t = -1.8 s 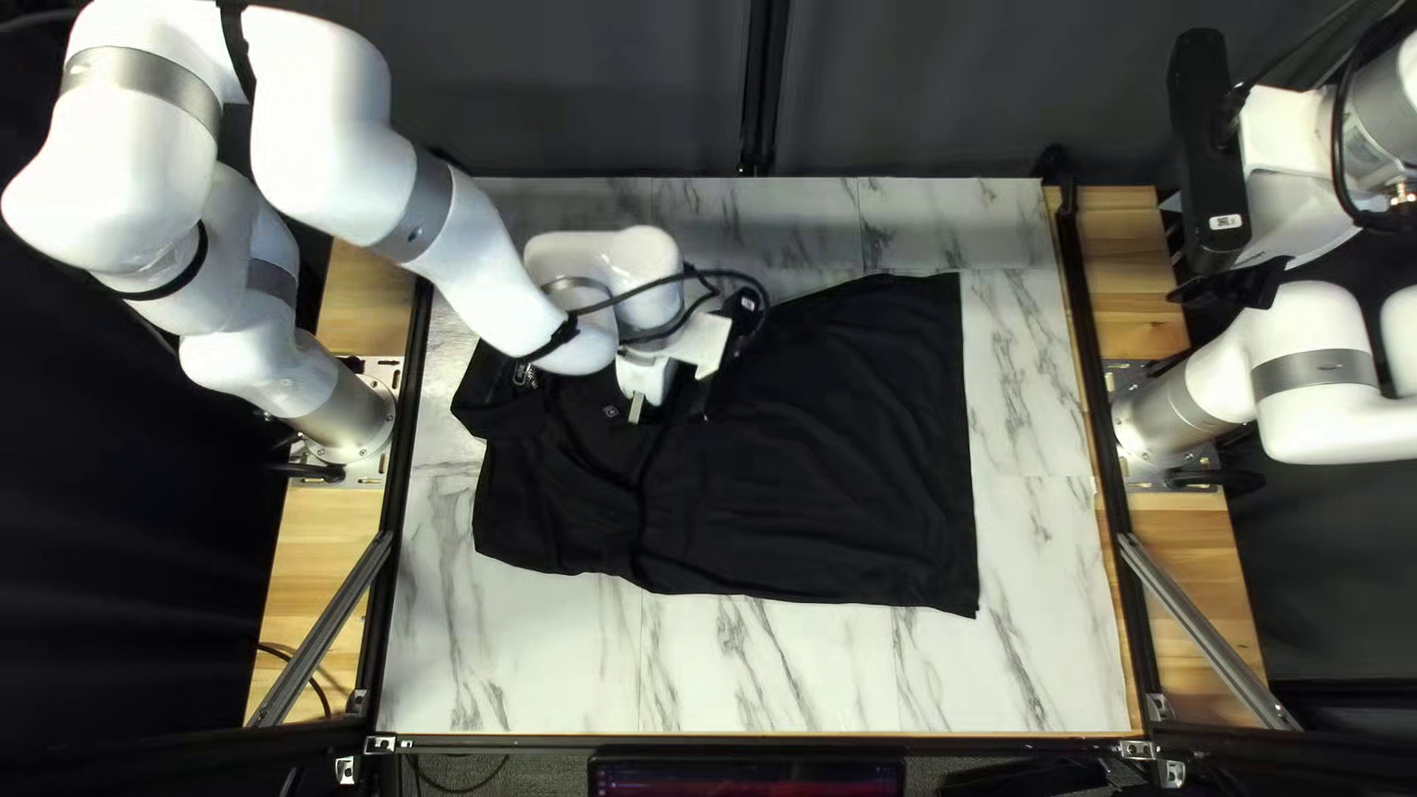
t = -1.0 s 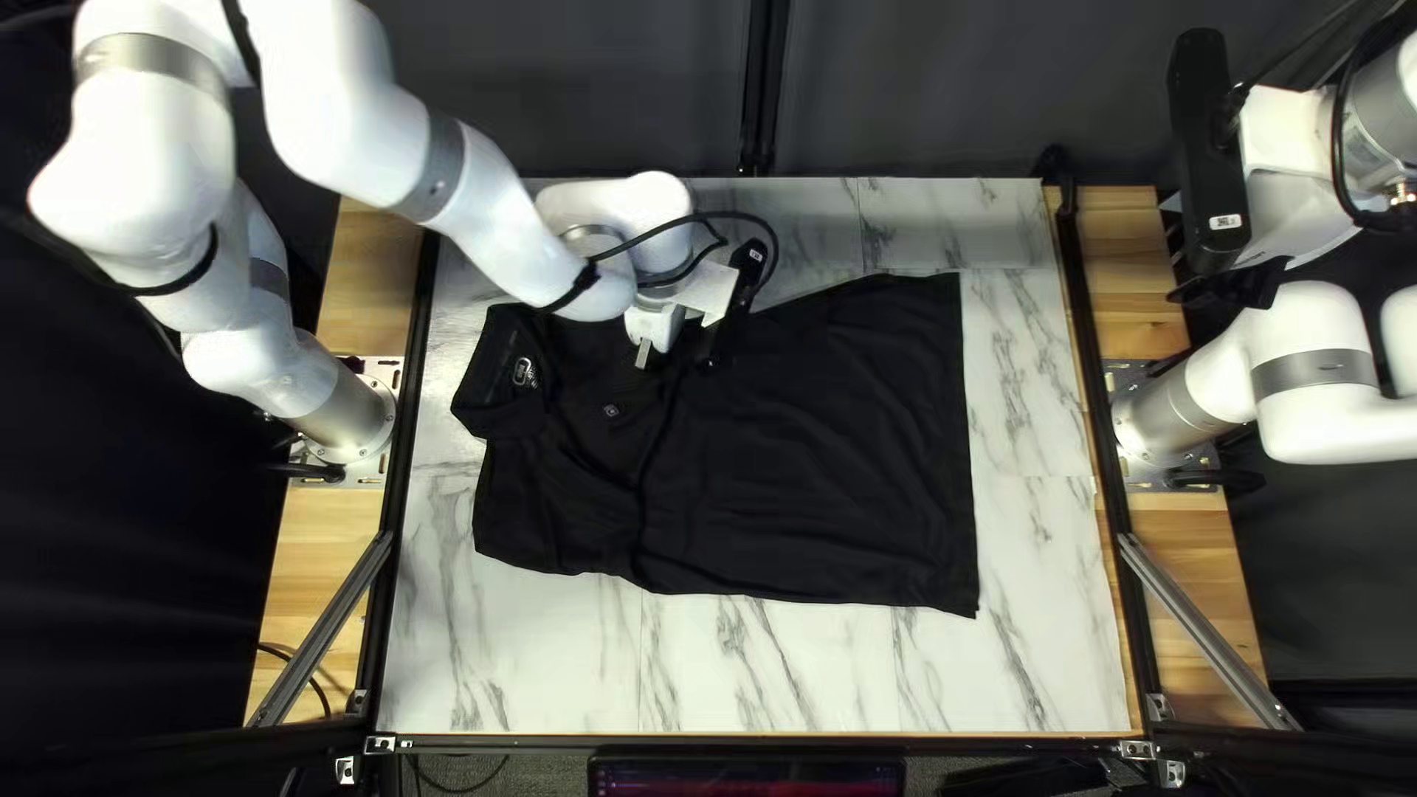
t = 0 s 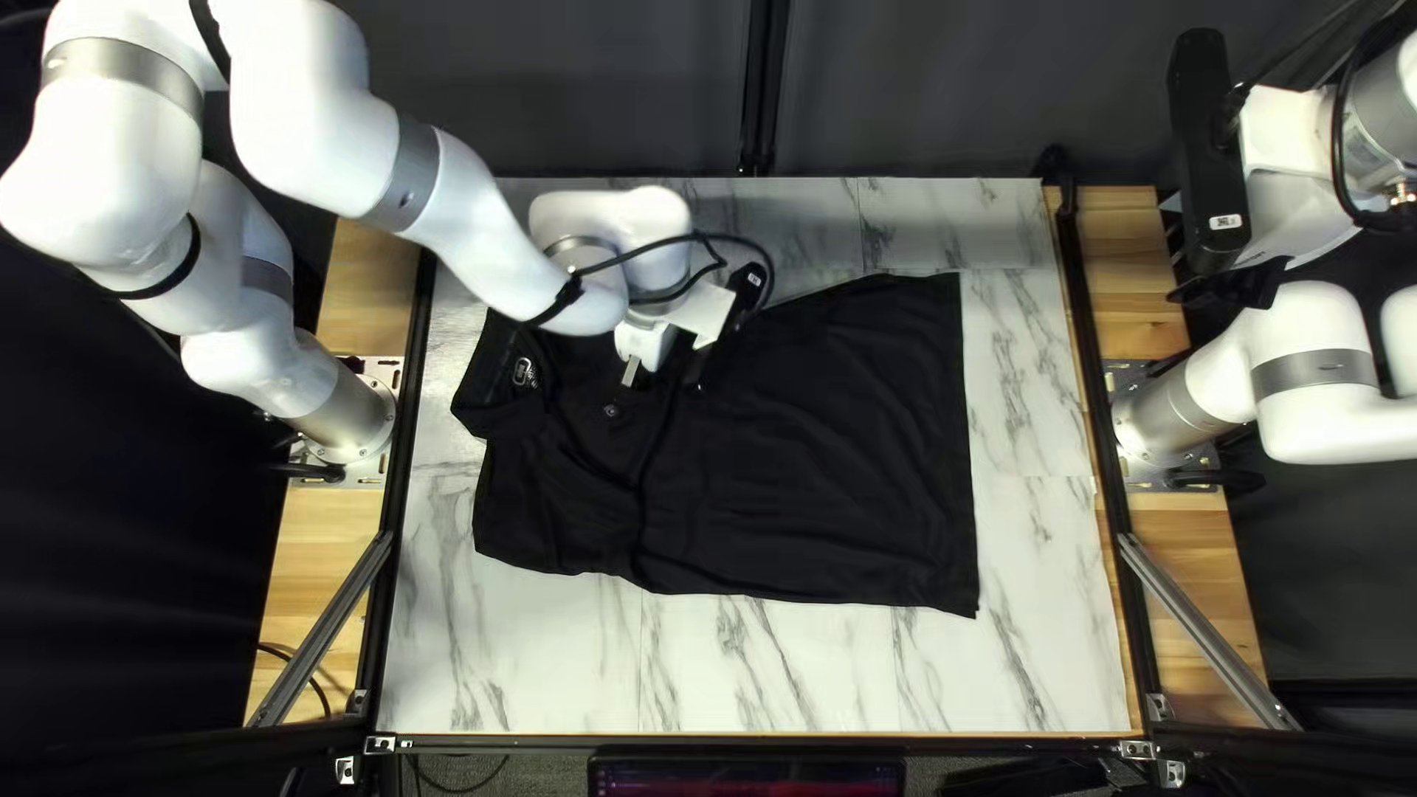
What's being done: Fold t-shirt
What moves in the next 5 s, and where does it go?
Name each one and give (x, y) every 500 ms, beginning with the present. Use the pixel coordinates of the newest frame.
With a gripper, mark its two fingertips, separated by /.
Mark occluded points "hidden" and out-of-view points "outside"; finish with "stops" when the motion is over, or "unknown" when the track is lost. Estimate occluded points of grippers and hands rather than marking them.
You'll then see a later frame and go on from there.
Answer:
left gripper: (629, 403)/(651, 345) (630, 393)/(654, 340) (631, 383)/(658, 334) (634, 381)/(659, 334) (632, 392)/(659, 343) (625, 411)/(657, 359) (620, 427)/(656, 372) (623, 428)/(657, 373) (626, 429)/(658, 373) (629, 431)/(660, 375) (631, 441)/(663, 385)

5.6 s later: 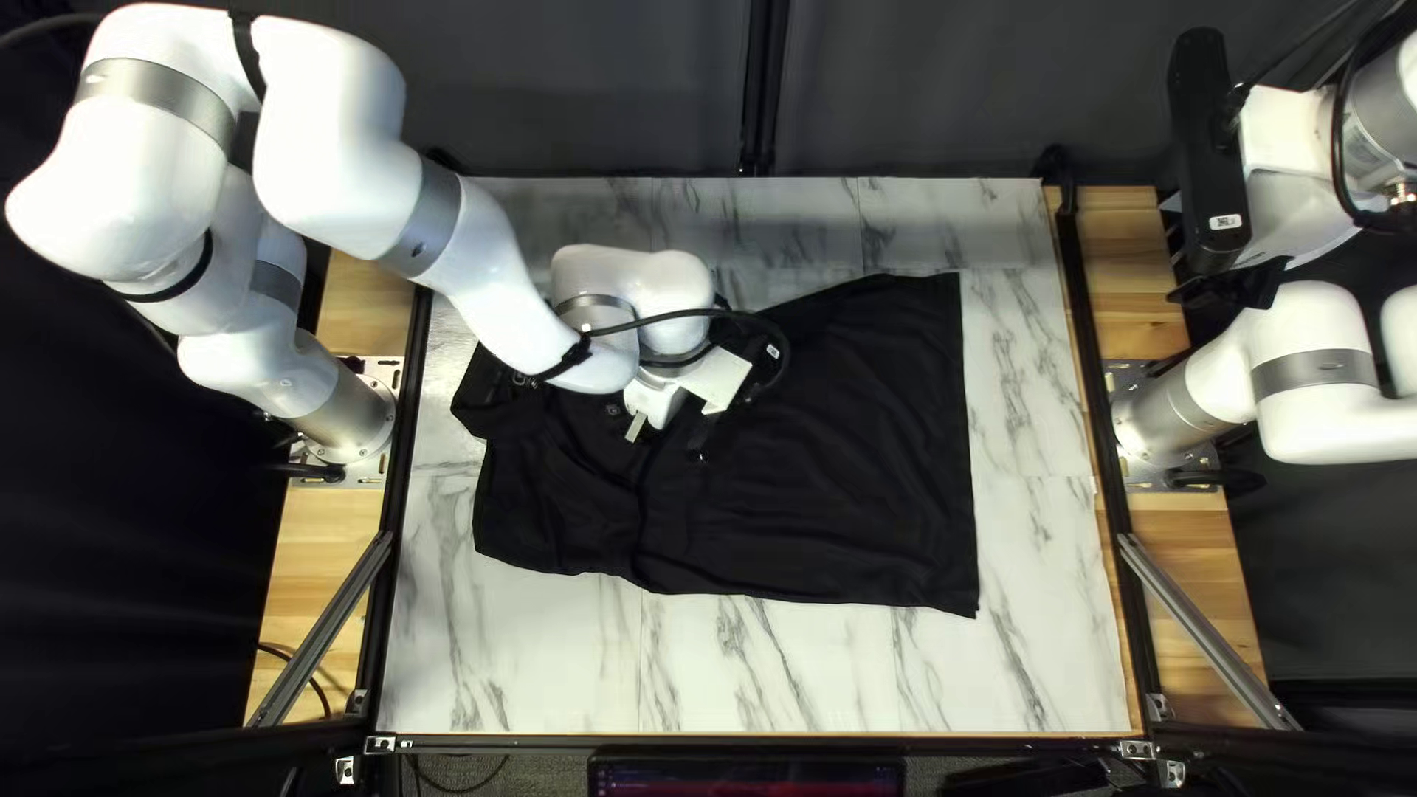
left gripper: (633, 452)/(666, 396) (618, 416)/(652, 361) (635, 423)/(666, 370) (642, 421)/(675, 370) (642, 427)/(675, 376) (641, 436)/(676, 385) (644, 421)/(677, 370) (642, 432)/(676, 382) (642, 444)/(679, 394) (645, 417)/(678, 364) (659, 409)/(688, 360)

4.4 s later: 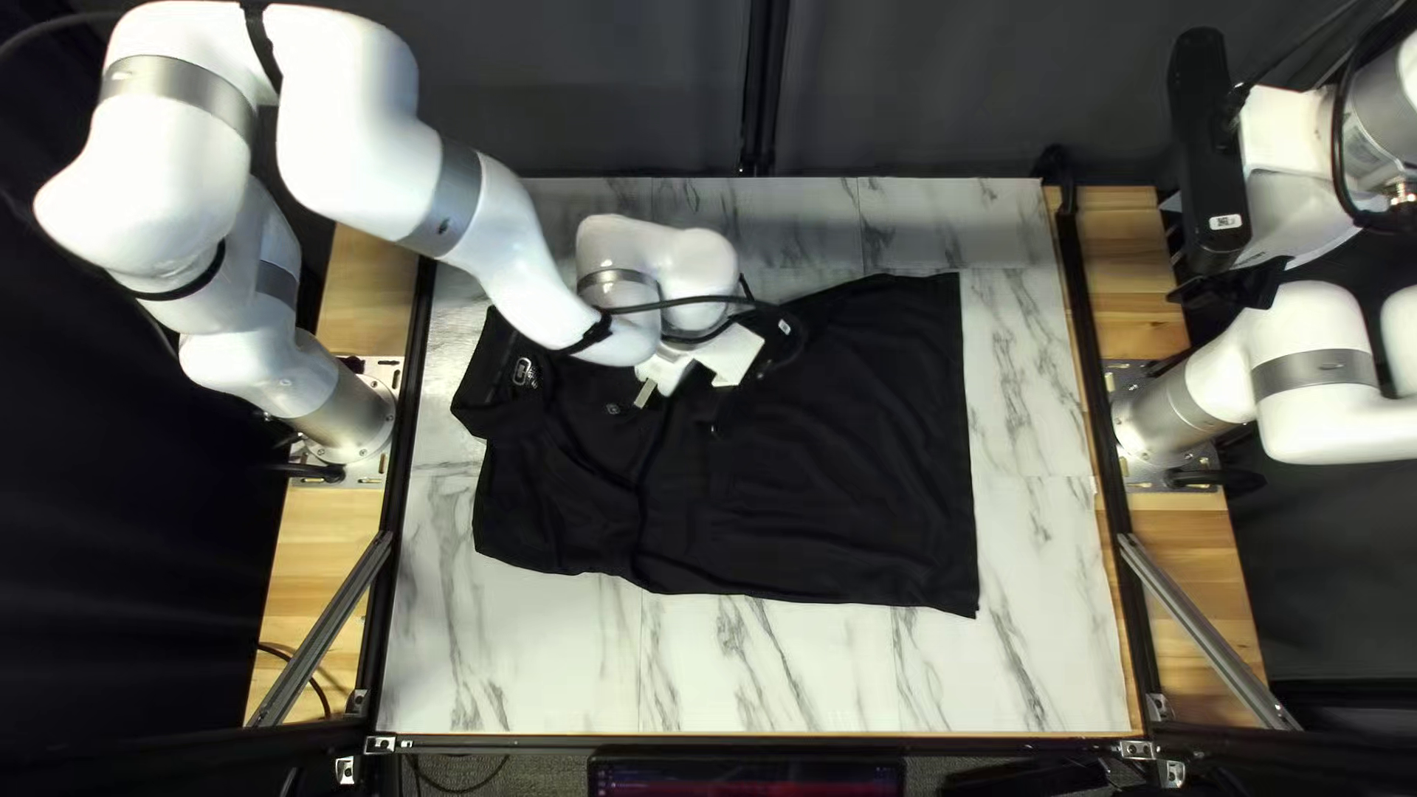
left gripper: (642, 418)/(675, 365) (658, 411)/(688, 359) (665, 398)/(684, 365) (672, 386)/(681, 371) (671, 389)/(683, 368) (673, 388)/(697, 344) (670, 393)/(696, 344) (664, 400)/(691, 351) stops

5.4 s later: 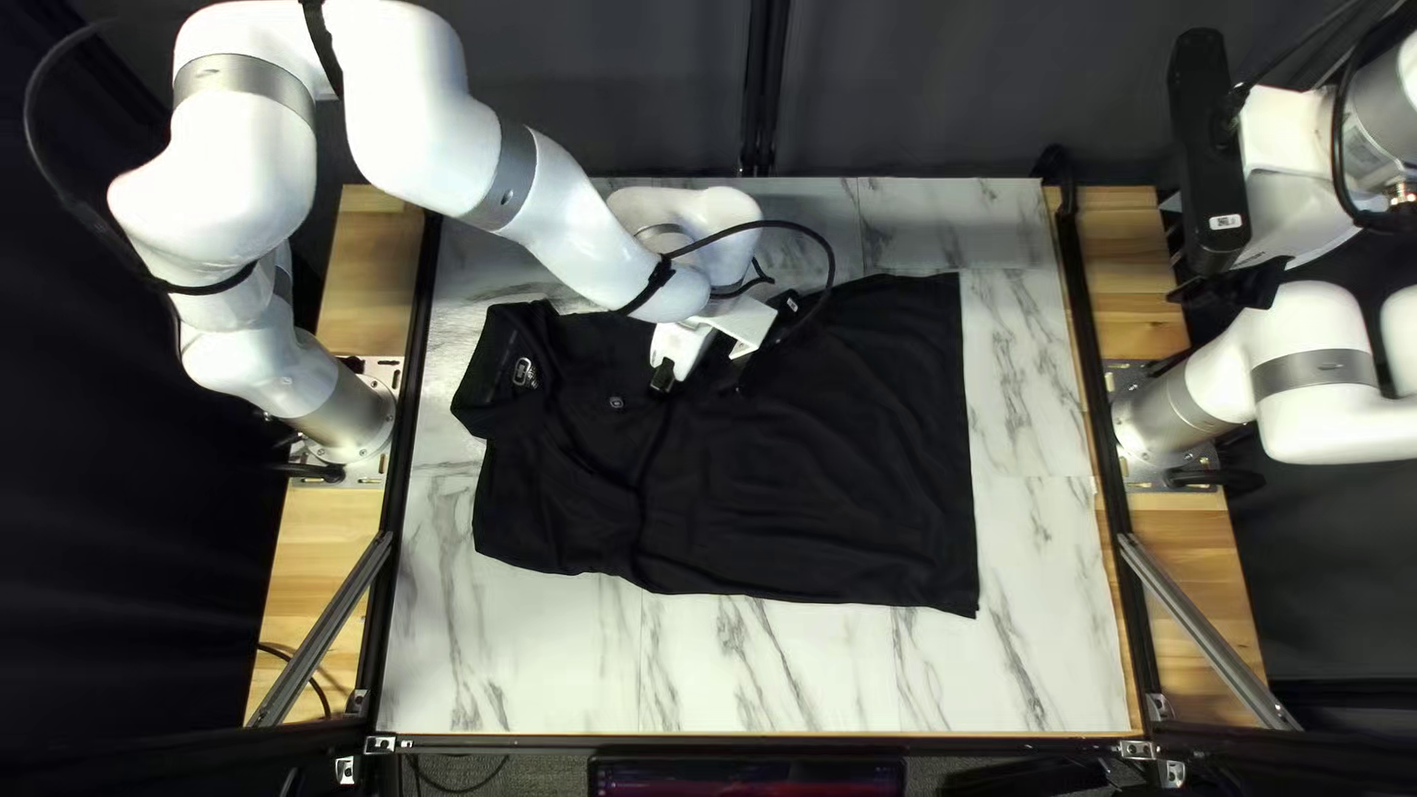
left gripper: (660, 401)/(686, 354) (664, 399)/(685, 360) (673, 392)/(681, 376) (670, 428)/(682, 407) (668, 440)/(684, 407) (666, 441)/(686, 398) stops

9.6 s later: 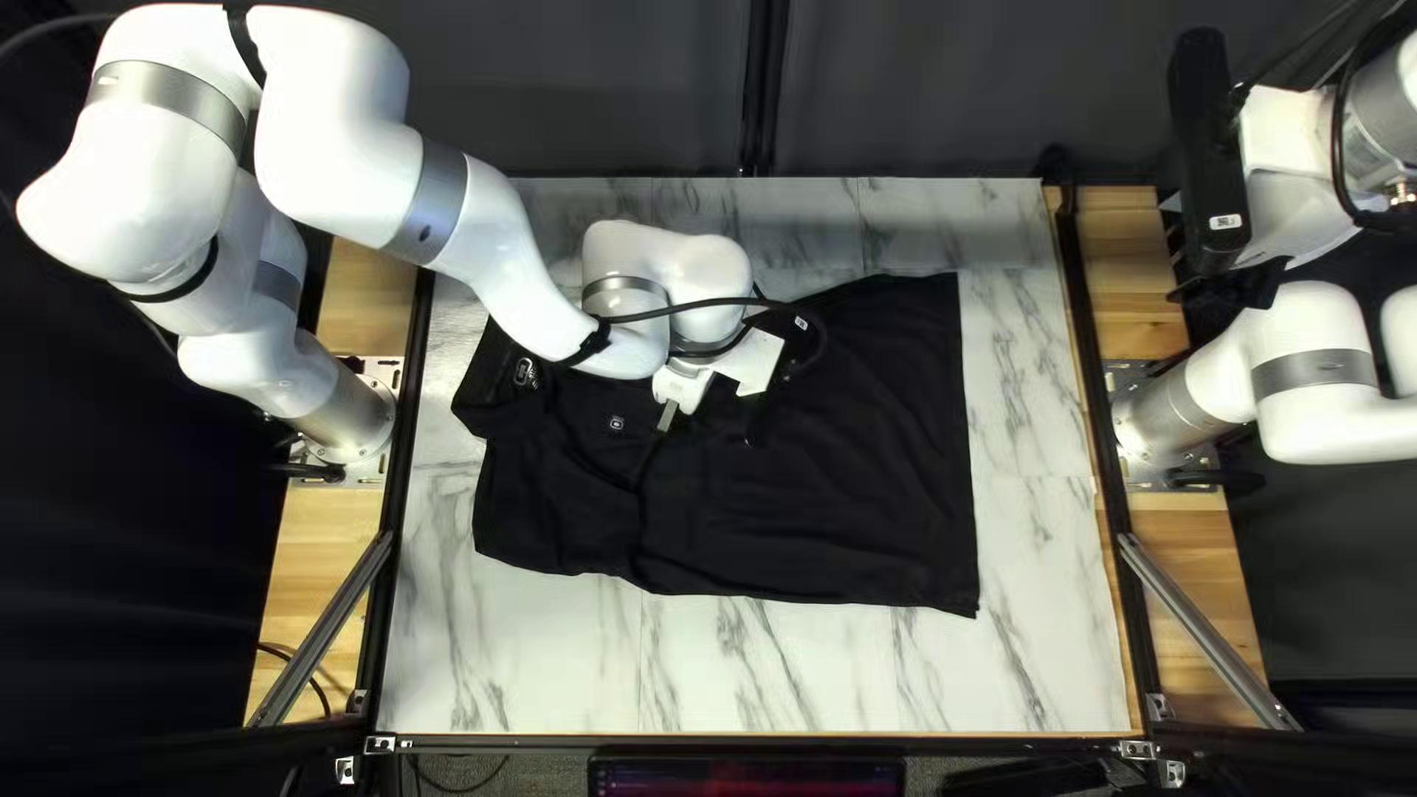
left gripper: (664, 443)/(689, 387) (664, 443)/(689, 387) (664, 443)/(689, 387) (664, 443)/(689, 387) (664, 443)/(689, 387) (664, 443)/(689, 387) (659, 443)/(682, 386) (645, 452)/(662, 389) (639, 473)/(649, 409) (616, 461)/(621, 398) (620, 454)/(616, 394)

